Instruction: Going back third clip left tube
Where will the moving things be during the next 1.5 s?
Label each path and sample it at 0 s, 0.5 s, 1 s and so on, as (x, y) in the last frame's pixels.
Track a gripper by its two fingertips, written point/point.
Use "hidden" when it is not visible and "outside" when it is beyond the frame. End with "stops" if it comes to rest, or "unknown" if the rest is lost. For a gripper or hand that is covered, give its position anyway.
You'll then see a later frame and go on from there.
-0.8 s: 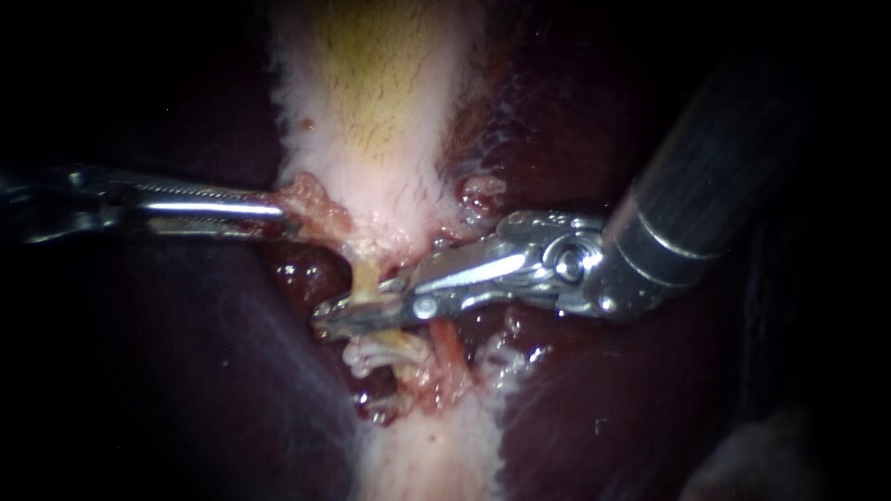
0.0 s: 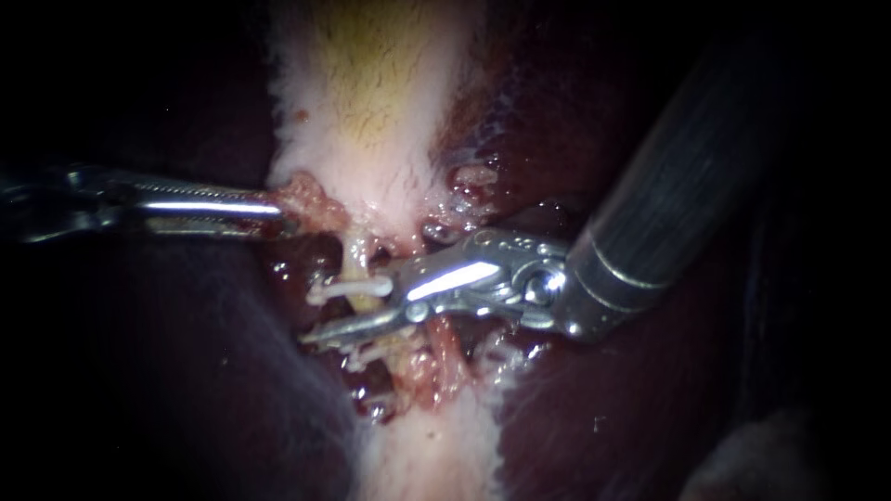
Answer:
white surgical clip: (349, 289) (365, 269) stops
right gripper: (316, 280)/(303, 338) (361, 241)/(357, 305) (455, 242)/(459, 315) (529, 244)/(535, 324)

